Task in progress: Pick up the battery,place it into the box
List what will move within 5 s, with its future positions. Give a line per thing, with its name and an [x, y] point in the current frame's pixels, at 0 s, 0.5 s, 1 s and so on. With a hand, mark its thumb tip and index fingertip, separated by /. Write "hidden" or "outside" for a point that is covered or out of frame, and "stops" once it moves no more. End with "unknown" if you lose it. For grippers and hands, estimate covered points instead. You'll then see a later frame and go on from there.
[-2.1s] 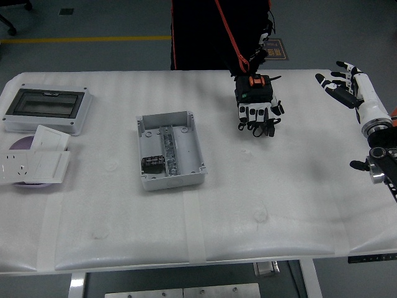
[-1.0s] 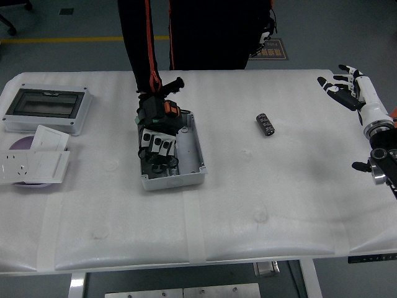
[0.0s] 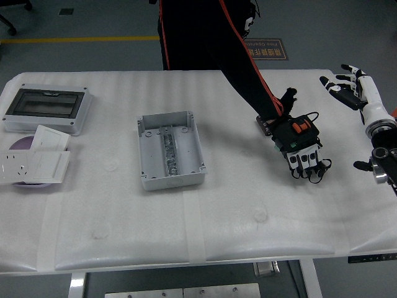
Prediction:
white five-fingered robot hand: [321, 78]/[342, 66] [318, 79]/[339, 66] [271, 100]/[290, 80] [251, 118]/[267, 96] [251, 125]/[266, 104] [250, 129]/[264, 108] [254, 118]/[269, 96] [260, 79]/[277, 54] [271, 48]/[282, 31] [282, 55]/[292, 41] [276, 82]/[287, 65]
gloved human hand on the left: [325, 165]/[319, 175] [196, 65]/[192, 78] [157, 12]/[152, 20] [152, 21]/[147, 27] outside [152, 3]/[146, 8] [148, 1]/[143, 5] [150, 1]/[144, 5] stops
gloved human hand on the right: [244, 30]/[242, 39] [247, 49]/[248, 59] [253, 56]/[253, 66] [216, 19]/[221, 27] [230, 5]/[232, 10] [218, 6]/[222, 11] [217, 7]/[221, 12] stops

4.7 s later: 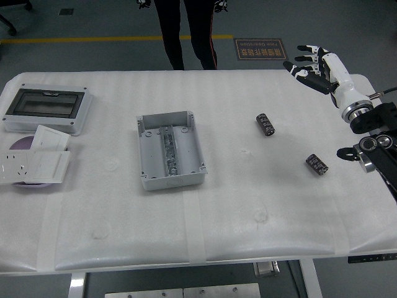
white five-fingered robot hand: [283, 63]/[297, 47] [270, 95]/[281, 76] [258, 123]/[266, 101] [251, 132]/[261, 111] [253, 133]/[263, 113] [255, 133]/[263, 115] [257, 133]/[262, 117] [259, 134]/[261, 119] [258, 133]/[259, 120] [259, 133]/[258, 121] [256, 132]/[254, 120]

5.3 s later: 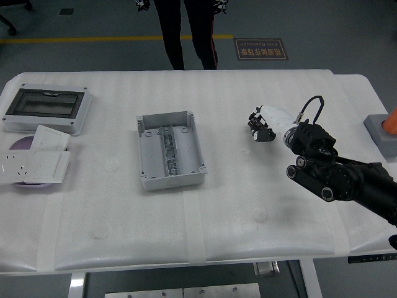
black cylindrical battery: [257, 128] [218, 109] [162, 143] [172, 157] [189, 166] stops
black cylindrical battery: hidden hidden [317, 165] [317, 165] hidden [317, 165] [317, 165] [317, 165] [317, 164] [314, 156] [281, 141]
white five-fingered robot hand: [252, 130]/[249, 118] [214, 114]/[208, 97] [159, 149]/[149, 126] [174, 151]/[171, 109] [244, 125]/[250, 85] [294, 145]/[304, 110] [303, 168]/[314, 137] [308, 172]/[320, 146] [306, 169]/[315, 151] [311, 163]/[314, 149] [277, 148]/[280, 133]

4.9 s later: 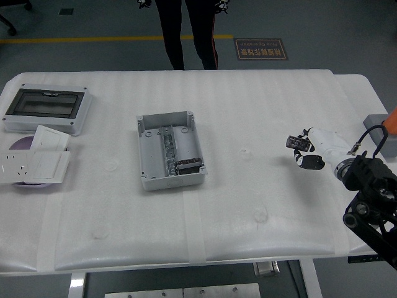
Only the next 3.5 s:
black cylindrical battery: [298, 144] [209, 128] [189, 139] [184, 144] [186, 146] [187, 149] stops
white five-fingered robot hand: [295, 151]/[298, 137] [206, 136]/[208, 120] [186, 147]/[185, 130] [179, 151]/[180, 122] [201, 137]/[211, 99] [254, 103]/[272, 77] [288, 93]/[305, 77] [329, 95]/[327, 73]
gloved human hand on the left: [151, 3]/[146, 8] [151, 3]/[146, 8] [152, 3]/[146, 8] [152, 3]/[147, 8] [153, 3]/[147, 8] [153, 4]/[148, 9] [161, 9]/[156, 15] [183, 20]/[178, 27]
gloved human hand on the right: [215, 9]/[218, 14] [215, 9]/[219, 14] [215, 9]/[219, 14] [215, 9]/[219, 14] [215, 9]/[219, 14] [216, 10]/[220, 15] [231, 17]/[233, 24] [256, 38]/[256, 46]

